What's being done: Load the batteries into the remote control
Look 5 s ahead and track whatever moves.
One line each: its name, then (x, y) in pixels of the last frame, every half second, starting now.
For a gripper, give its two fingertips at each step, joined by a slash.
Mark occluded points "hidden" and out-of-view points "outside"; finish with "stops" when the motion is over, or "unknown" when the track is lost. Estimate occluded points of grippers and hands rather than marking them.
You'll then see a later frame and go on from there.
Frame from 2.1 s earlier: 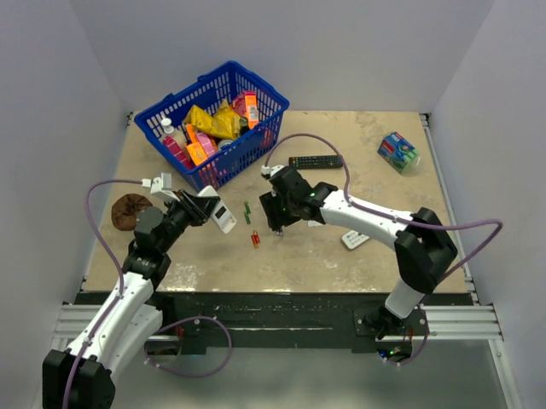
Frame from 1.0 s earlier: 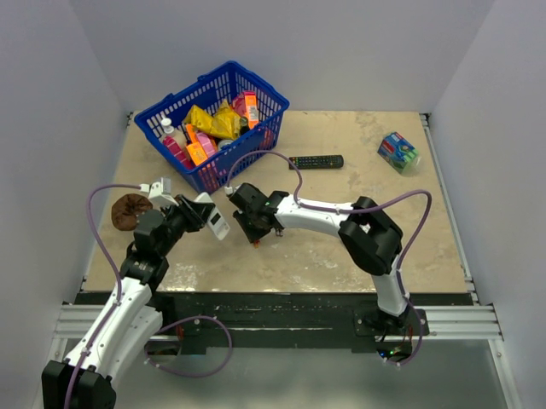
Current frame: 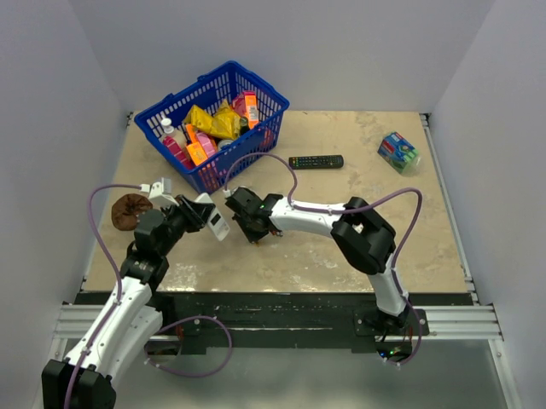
white remote control with open battery compartment: (212, 216) (228, 206) (243, 187) (251, 183) (253, 188) stops
red-orange battery: (255, 240) hidden (253, 204) (251, 211) (251, 214) (252, 215) (253, 214) (253, 212) stops
robot's left gripper: (209, 205)/(213, 204) (223, 199)/(226, 199) (245, 170)/(247, 171) (259, 169)/(260, 170) (259, 174)/(261, 175) (259, 176)/(261, 176) (260, 175)/(261, 176) stops
robot's right gripper: (254, 237)/(255, 236) (264, 220)/(265, 218) (257, 201)/(258, 199) (248, 213)/(248, 210) (250, 215)/(250, 212) (249, 217)/(249, 214) (250, 215)/(250, 213) (251, 212)/(251, 210) stops

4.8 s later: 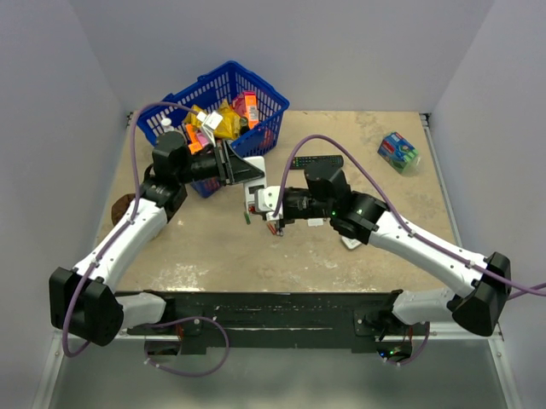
white remote control with open battery compartment: (255, 186) (255, 185) (256, 185) (256, 187) (256, 190) (256, 193) (255, 195) (255, 197) (256, 200) (254, 196) (251, 190)
red-orange battery: (255, 210) (255, 210) (256, 210) (257, 212) (258, 215) (258, 217) (258, 218) (258, 219) (260, 221) (261, 217) (260, 210)
robot's left gripper: (262, 172)/(264, 172) (262, 172)/(264, 172) (262, 171)/(264, 171) (262, 176)/(263, 175) (262, 180)/(263, 179) (261, 181)/(263, 180) (261, 182)/(263, 181) (260, 183)/(262, 181) (260, 193)/(261, 191) (258, 185)/(259, 183) (254, 179)/(255, 177)
robot's right gripper: (253, 210)/(253, 207) (253, 212)/(253, 207) (254, 212)/(253, 206) (255, 216)/(254, 209) (256, 219)/(256, 210) (259, 223)/(258, 210) (260, 226)/(259, 210) (260, 225)/(260, 209) (260, 210)/(261, 191) (256, 205)/(270, 175) (252, 198)/(277, 182)

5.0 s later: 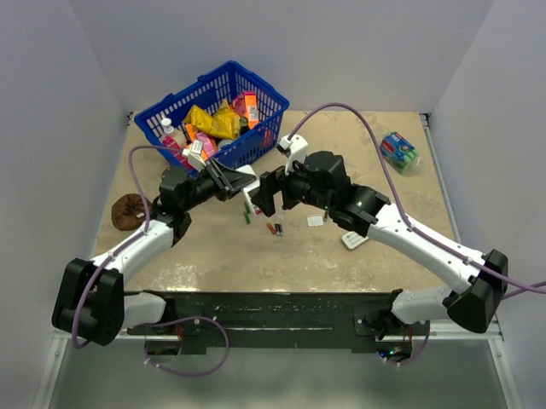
white remote control with open battery compartment: (251, 190) (251, 186) (251, 184) (251, 183) (251, 182) (250, 179) stops
red-orange battery: (260, 210) hidden hidden hidden hidden hidden hidden (264, 193) stops
robot's left gripper: (254, 179)/(255, 177) (252, 175)/(253, 173) (252, 174)/(253, 172) (252, 173)/(253, 171) (251, 172)/(251, 170) (250, 169)/(250, 167) (250, 163)/(250, 162) (250, 162)/(250, 161) (249, 164)/(250, 163) stops
robot's right gripper: (253, 199)/(277, 183) (254, 208)/(277, 196) (255, 206)/(274, 197) (256, 204)/(271, 196) (258, 204)/(272, 197) (258, 203)/(268, 197) (257, 200)/(263, 197) (259, 200)/(263, 198) (261, 199)/(266, 199) (273, 185)/(276, 185) (275, 185)/(290, 183)

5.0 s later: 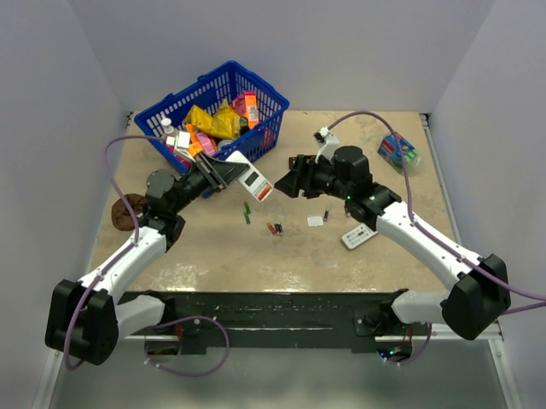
white remote control with open battery compartment: (250, 176) (235, 181) (228, 201) (226, 213) (227, 215) (232, 218) (247, 210) (253, 209) (257, 209) (260, 211) (264, 215)
red-orange battery: (264, 193) (247, 198) (240, 216) (238, 228) (239, 230) (243, 233) (256, 228) hidden hidden hidden hidden
robot's left gripper: (246, 165)/(248, 165) (232, 172)/(235, 172) (221, 205)/(225, 204) (222, 204)/(225, 203) (224, 205)/(228, 205) (228, 207)/(231, 207) (245, 201)/(247, 201) (256, 199)/(258, 199) (257, 199)/(259, 198) (258, 200)/(260, 199) (263, 206)/(264, 205)
robot's right gripper: (276, 184)/(292, 182) (285, 191)/(305, 184) (268, 228)/(277, 221) (269, 228)/(274, 224) (271, 232)/(275, 229) (275, 230)/(275, 229) (281, 202)/(282, 201) (272, 218)/(272, 216) (274, 225)/(274, 223) (274, 227)/(274, 225) (273, 232)/(273, 231)

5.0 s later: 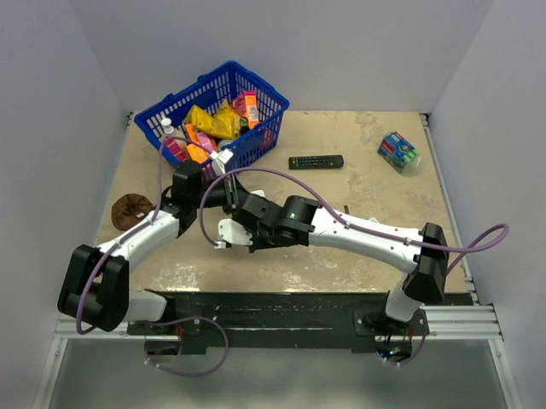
white remote control with open battery compartment: (264, 215) (267, 214) (268, 213) (268, 212) (266, 208) (259, 196) (252, 183) stops
red-orange battery: hidden hidden hidden hidden (276, 224) (273, 213) (270, 199) stops
red-orange battery: hidden hidden hidden hidden (270, 220) (269, 209) (267, 196) stops
robot's left gripper: (263, 206)/(265, 205) (266, 207)/(267, 206) (268, 206)/(269, 205) (269, 203)/(269, 202) (267, 196)/(267, 195) (255, 178)/(254, 177) (248, 172)/(247, 171) stops
robot's right gripper: (273, 233)/(273, 231) (273, 235)/(272, 231) (274, 237)/(273, 228) (272, 232)/(270, 215) (261, 204)/(273, 176) (277, 183)/(292, 174) (273, 186)/(280, 180) (271, 186)/(277, 180) (268, 192)/(274, 186) (268, 191)/(272, 187) (267, 191)/(268, 189)

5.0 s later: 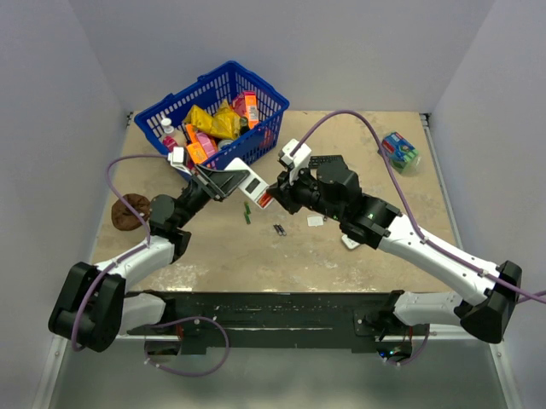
white remote control with open battery compartment: (250, 183) (249, 182) (250, 182) (250, 182) (251, 182) (251, 182) (251, 182) (250, 183) (248, 183) (237, 190) (235, 196)
red-orange battery: (266, 200) (264, 200) (264, 200) (264, 200) (264, 200) (264, 201) (263, 203) (263, 203) (260, 203) (248, 208) (245, 214)
red-orange battery: (264, 197) (262, 197) (262, 197) (262, 197) (262, 197) (262, 198) (262, 200) (261, 200) (258, 199) (246, 205) (243, 211)
robot's left gripper: (249, 171)/(248, 171) (249, 171)/(249, 170) (249, 170)/(249, 169) (249, 166)/(250, 166) (251, 168)/(253, 169) (253, 170)/(254, 171) (253, 170)/(254, 172) (254, 171)/(254, 173) (250, 169)/(251, 170) (233, 180)/(237, 179) (232, 186)/(235, 185)
robot's right gripper: (267, 191)/(268, 189) (266, 192)/(266, 192) (267, 190)/(267, 190) (269, 195)/(273, 190) (277, 191)/(289, 177) (268, 204)/(275, 192) (265, 200)/(269, 191) (264, 199)/(265, 198) (272, 198)/(283, 187) (292, 193)/(317, 185) (300, 213)/(324, 204)

